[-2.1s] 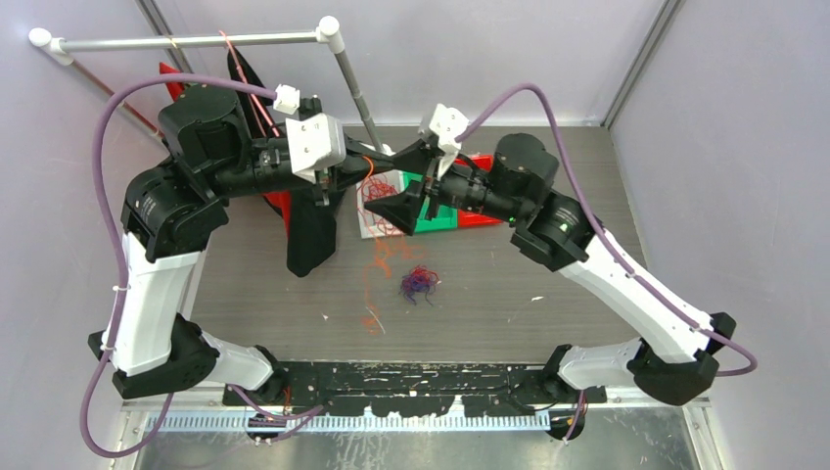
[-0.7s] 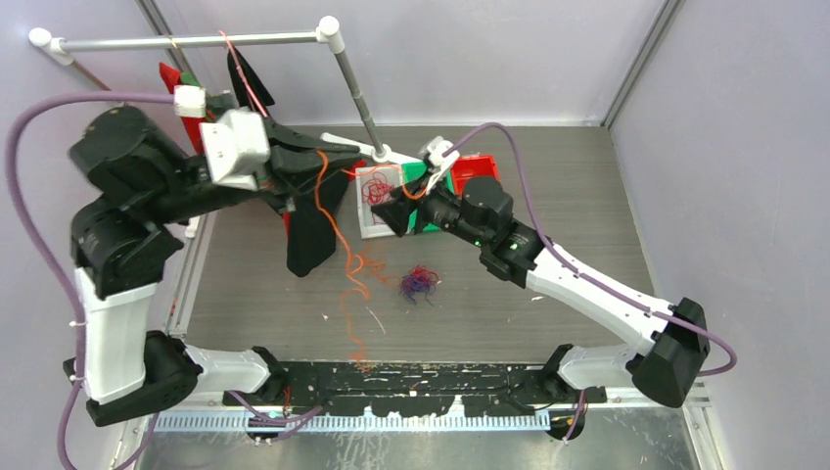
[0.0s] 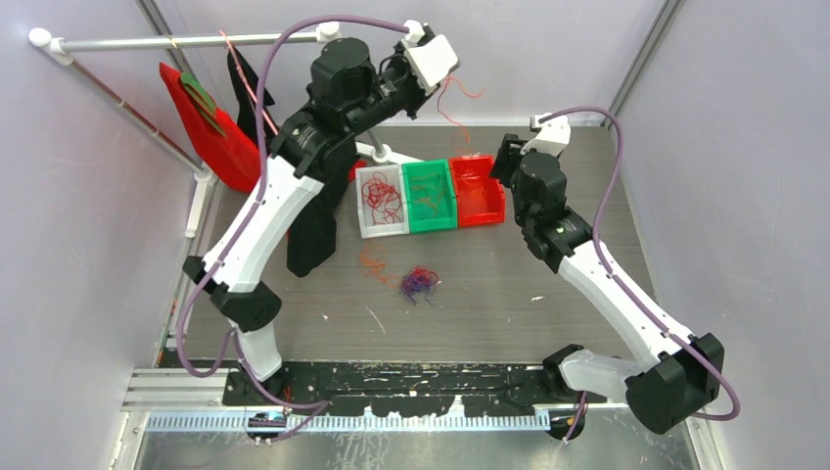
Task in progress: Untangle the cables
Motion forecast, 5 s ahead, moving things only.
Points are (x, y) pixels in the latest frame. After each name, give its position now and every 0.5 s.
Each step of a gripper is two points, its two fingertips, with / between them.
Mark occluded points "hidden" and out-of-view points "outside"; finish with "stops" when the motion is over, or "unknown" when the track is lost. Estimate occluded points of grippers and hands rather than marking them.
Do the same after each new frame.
orange cable: (456, 127) (449, 140) (438, 138) (431, 151) (432, 182) (432, 189) (432, 195) stops
robot's left gripper: (447, 68)/(448, 69) (443, 38)/(444, 40) (429, 9)/(430, 10) (435, 39)/(436, 40) (432, 102)/(433, 103) (445, 110)/(445, 111) (422, 157)/(423, 158) (427, 175)/(428, 176) (416, 166)/(427, 190) (427, 171)/(435, 192) (438, 168)/(444, 178)
robot's right gripper: (500, 150)/(527, 154) (513, 166)/(535, 172) (510, 172)/(531, 178) (511, 173)/(532, 179) (516, 174)/(537, 180) (518, 178)/(538, 185) (520, 179)/(540, 187) (526, 180)/(545, 188) (526, 179)/(545, 187) (518, 183)/(536, 190) (519, 182)/(535, 189)

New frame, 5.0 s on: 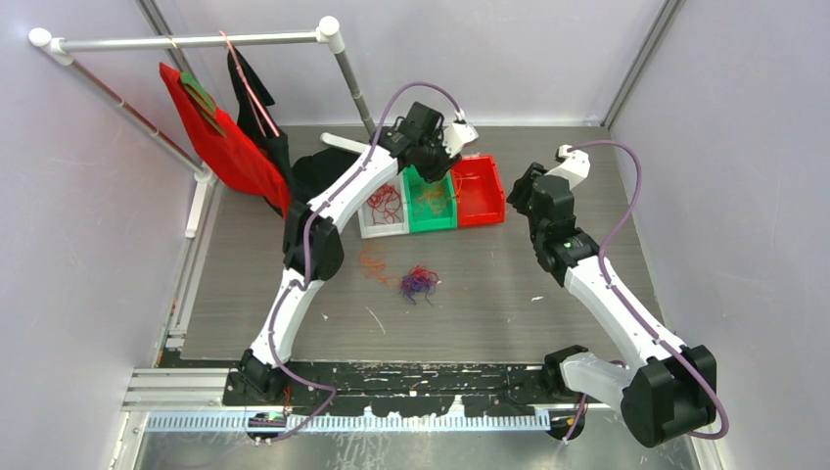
robot's left gripper: (438, 168)/(444, 178) (432, 172)/(436, 177) (431, 168)/(443, 183) (431, 161)/(439, 169) (449, 164)/(455, 175) (447, 174)/(454, 185) (449, 175)/(450, 177) (433, 191)/(434, 192) (433, 181)/(438, 190) (454, 187)/(457, 198) (451, 196)/(454, 205)

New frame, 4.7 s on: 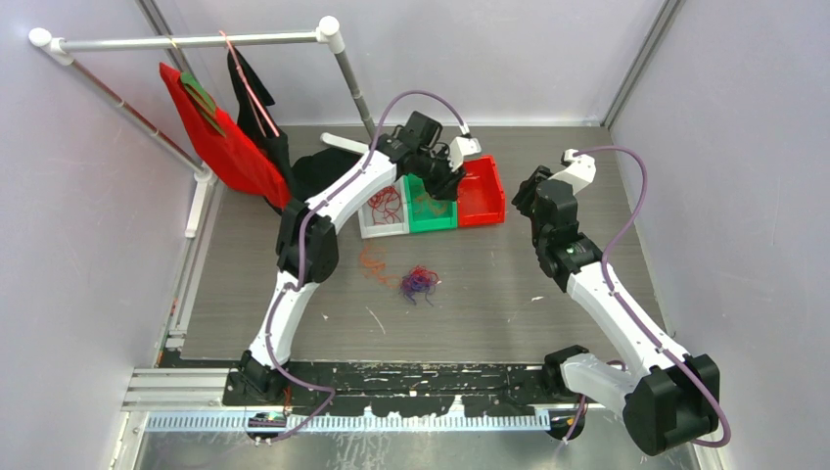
robot's left gripper: (454, 190)/(457, 199) (450, 198)/(451, 200) (438, 202)/(439, 202) (434, 188)/(436, 191) (392, 174)/(405, 192) (348, 218)/(359, 230) (345, 216)/(354, 226) (353, 223)/(367, 239) (367, 252)/(375, 270) (361, 239)/(370, 261) (359, 234)/(368, 257)
robot's right gripper: (525, 183)/(539, 190) (526, 184)/(539, 190) (526, 187)/(538, 192) (490, 175)/(510, 186) (455, 170)/(470, 185) (453, 173)/(461, 184) (457, 173)/(459, 176) (442, 163)/(444, 165) (437, 171)/(453, 179) (447, 163)/(467, 178) (446, 170)/(454, 180)

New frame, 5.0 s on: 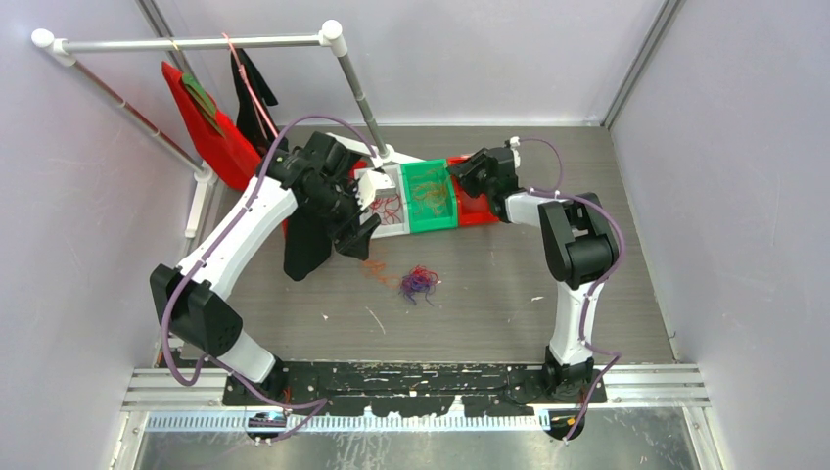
robot's left gripper: (359, 234)/(368, 257) (358, 232)/(367, 255) (352, 225)/(363, 247) (350, 220)/(360, 242) (348, 218)/(359, 240) (341, 214)/(354, 239) (330, 212)/(345, 234) (326, 226)/(340, 247) (327, 225)/(340, 247) (330, 231)/(341, 250) (332, 233)/(341, 248)
robot's right gripper: (447, 169)/(454, 178) (452, 168)/(452, 168) (435, 170)/(436, 170) (419, 181)/(419, 182) (423, 199)/(424, 199) (413, 162)/(433, 161) (405, 198)/(427, 193) (367, 258)/(382, 248) (376, 252)/(377, 252) (374, 242)/(388, 235) (379, 251)/(379, 251)

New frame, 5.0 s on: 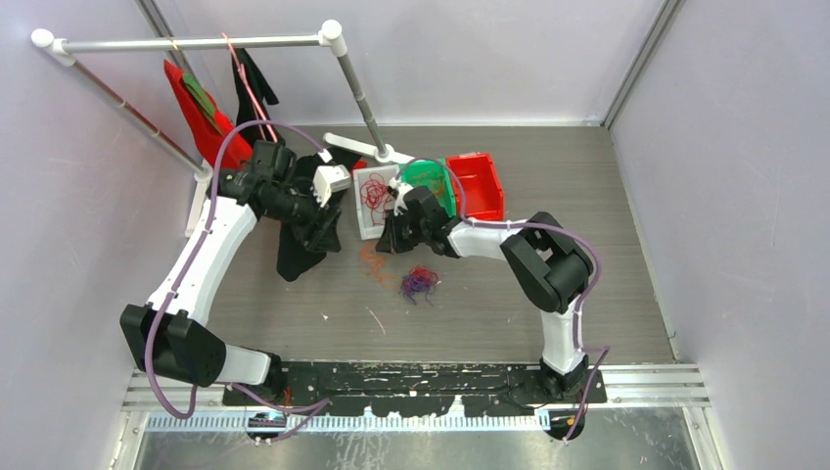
orange cable: (375, 264) (361, 242) (367, 252) (400, 217) (423, 189) stops
red cable: (421, 278) (421, 278) (421, 278) (421, 278) (421, 278) (421, 278) (421, 278) (420, 277) (413, 265) (385, 253) (380, 251)
purple cable: (416, 284) (416, 284) (416, 284) (416, 284) (416, 284) (416, 284) (416, 284) (415, 284) (411, 275) (383, 264) (379, 262)
robot's left gripper: (332, 233)/(341, 248) (336, 221)/(348, 240) (358, 231)/(359, 233) (348, 221)/(362, 245) (343, 250)/(360, 276) (347, 256)/(364, 281) (345, 252)/(359, 278) (345, 252)/(357, 276) (347, 250)/(358, 273) (364, 236)/(376, 255) (378, 243)/(379, 244)
robot's right gripper: (377, 248)/(378, 248) (367, 225)/(368, 225) (374, 224)/(374, 224) (419, 160)/(419, 160) (427, 173)/(428, 173) (423, 180)/(450, 172) (430, 273)/(444, 263) (424, 275)/(430, 270) (415, 264)/(415, 263) (388, 248)/(388, 248) (385, 249)/(385, 248)

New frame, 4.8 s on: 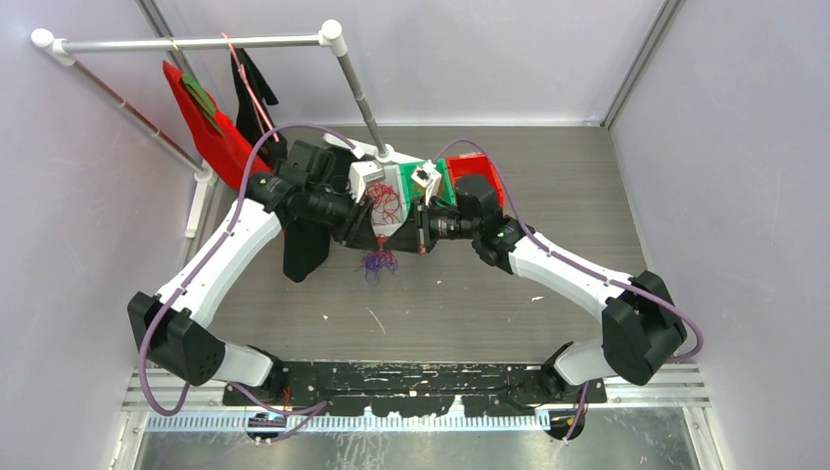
red cable: (380, 252) (381, 251) (379, 251) (376, 242) (373, 233) (375, 221) (374, 209) (374, 199) (378, 206) stops
purple cable: (377, 262) (381, 261) (379, 260) (375, 251) (370, 243) (374, 253) (379, 282) (384, 309) stops
robot's left gripper: (376, 242)/(379, 246) (375, 243)/(376, 243) (370, 241)/(371, 242) (372, 231)/(372, 232) (372, 235)/(373, 236) (374, 206)/(375, 207) (357, 173)/(358, 174) (366, 186)/(366, 187) (369, 202)/(369, 203) (374, 196)/(375, 197) (380, 190)/(381, 191)
robot's right gripper: (384, 246)/(384, 245) (394, 249)/(397, 248) (396, 237)/(412, 225) (370, 238)/(385, 226) (376, 229)/(391, 220) (380, 234)/(396, 227) (396, 256)/(412, 249) (396, 236)/(419, 224) (366, 188)/(389, 174) (432, 181)/(452, 181) (452, 180)/(474, 179)

